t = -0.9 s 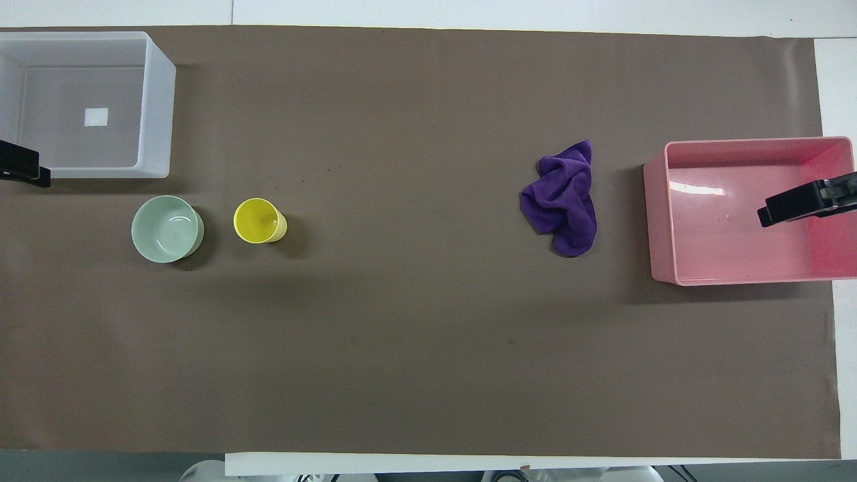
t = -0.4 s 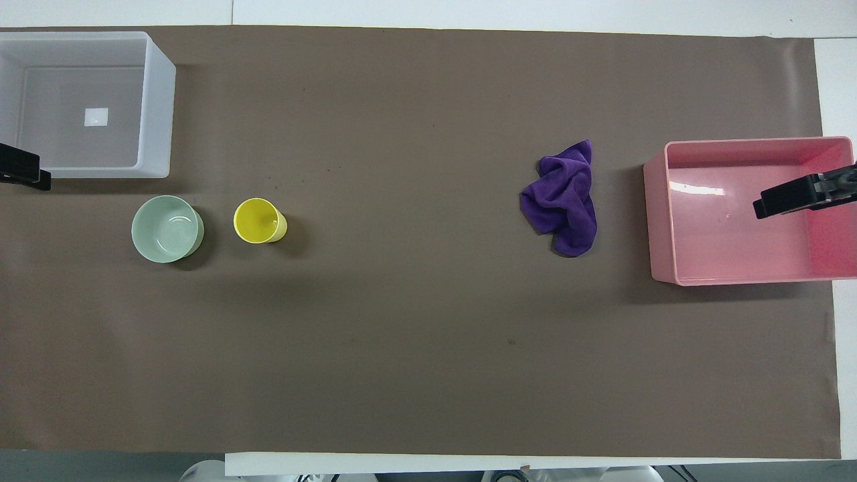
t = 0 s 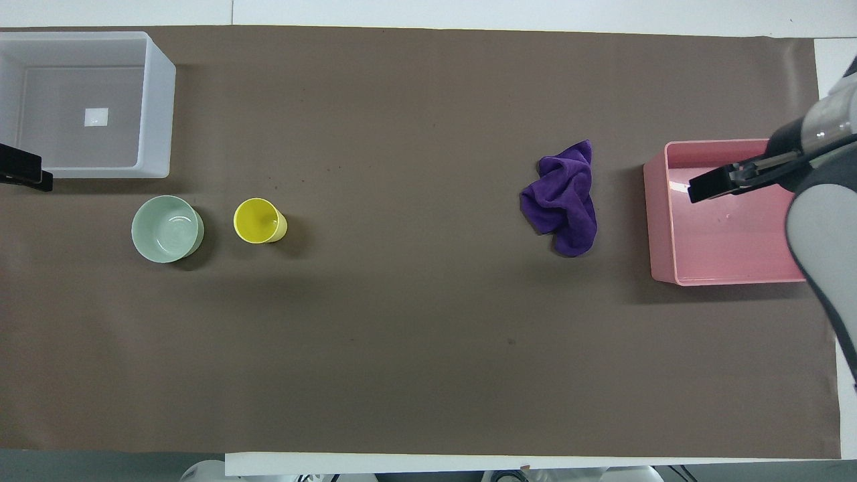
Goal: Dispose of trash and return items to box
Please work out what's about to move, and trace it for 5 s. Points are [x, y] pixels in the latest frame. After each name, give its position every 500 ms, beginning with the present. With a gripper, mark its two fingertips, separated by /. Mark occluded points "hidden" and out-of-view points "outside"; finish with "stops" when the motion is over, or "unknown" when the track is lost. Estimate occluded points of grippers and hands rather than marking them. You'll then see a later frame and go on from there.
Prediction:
pale green bowl: [167, 229] [167, 229] [166, 234] [169, 243] [123, 201] [74, 113] [93, 99] [98, 108] stops
purple cloth: [562, 199] [562, 199] [562, 199] [563, 200] [575, 200] [611, 196] [724, 204] [762, 226] [744, 233] [725, 236] [718, 237]
robot's left gripper: [41, 181]/outside [122, 235]/[67, 243] [167, 256]/[134, 261] [152, 255]/[147, 256] [63, 205]/[60, 206] [23, 120]/[22, 121] [71, 113]/[64, 117] [77, 104]/[26, 124] [220, 218]/[167, 230] [251, 236]/[213, 247] [241, 230]/[238, 231]
robot's right gripper: [755, 178]/[691, 193] [645, 166]/[594, 179] [592, 171]/[547, 183] [571, 186]/[540, 195] [563, 194]/[557, 195] [610, 179]/[604, 180] [735, 180]/[728, 180] [783, 211]/[777, 211] [750, 219]/[743, 219] [768, 209]/[724, 212] [781, 199]/[723, 204]

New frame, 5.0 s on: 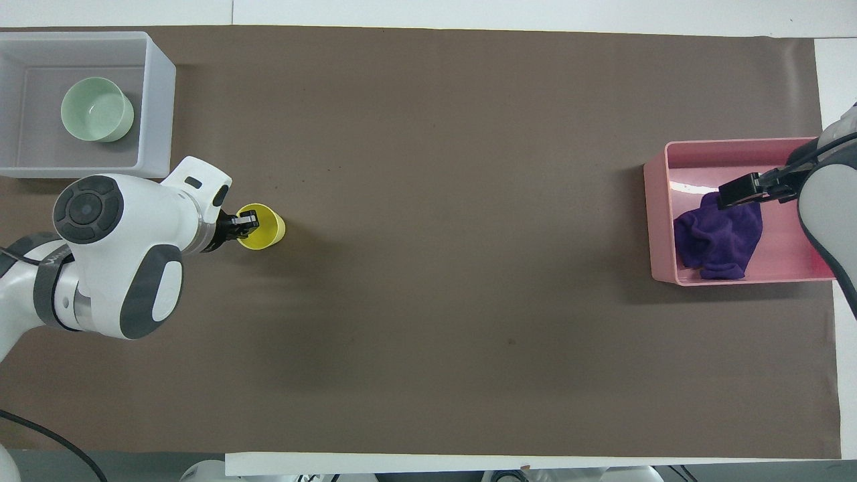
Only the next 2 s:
yellow cup: [260, 226] [211, 168] [59, 106] [73, 109] [83, 111]
robot's left gripper: [241, 231]/[238, 232] [190, 178]/[188, 179] [33, 118]/[30, 120] [62, 120]/[60, 122] [69, 120]/[32, 138]
robot's right gripper: [778, 198]/[721, 204] [824, 228]/[758, 232] [856, 263]/[784, 267] [856, 261]/[784, 266] outside/[785, 252]

